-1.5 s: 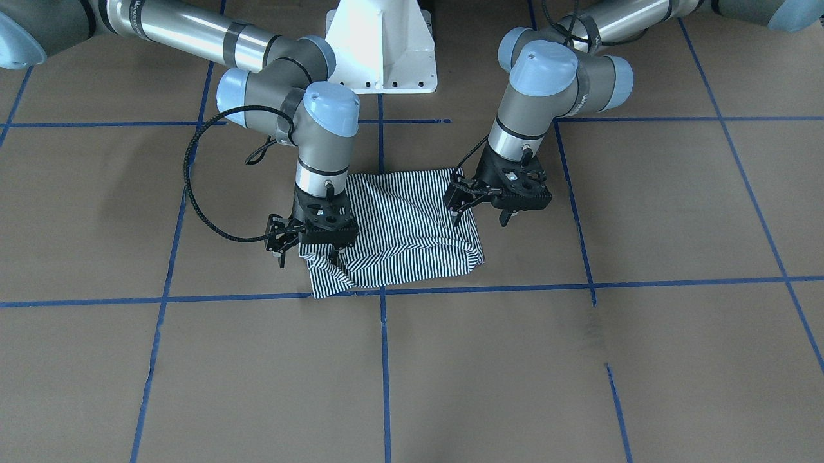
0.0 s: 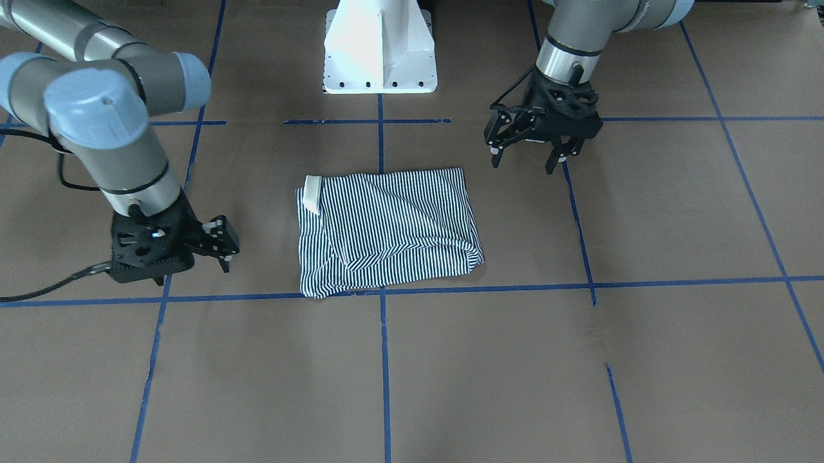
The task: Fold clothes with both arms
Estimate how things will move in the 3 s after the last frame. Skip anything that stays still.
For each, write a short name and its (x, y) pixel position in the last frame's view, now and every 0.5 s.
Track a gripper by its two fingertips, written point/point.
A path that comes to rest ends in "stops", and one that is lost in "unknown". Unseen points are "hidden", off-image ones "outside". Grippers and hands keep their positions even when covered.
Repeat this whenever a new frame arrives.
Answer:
robot's left gripper: (543, 175)/(494, 168) (670, 156)/(614, 146) outside/(786, 142) outside outside stops
robot's right gripper: (230, 275)/(170, 288) (67, 235)/outside outside outside outside outside outside

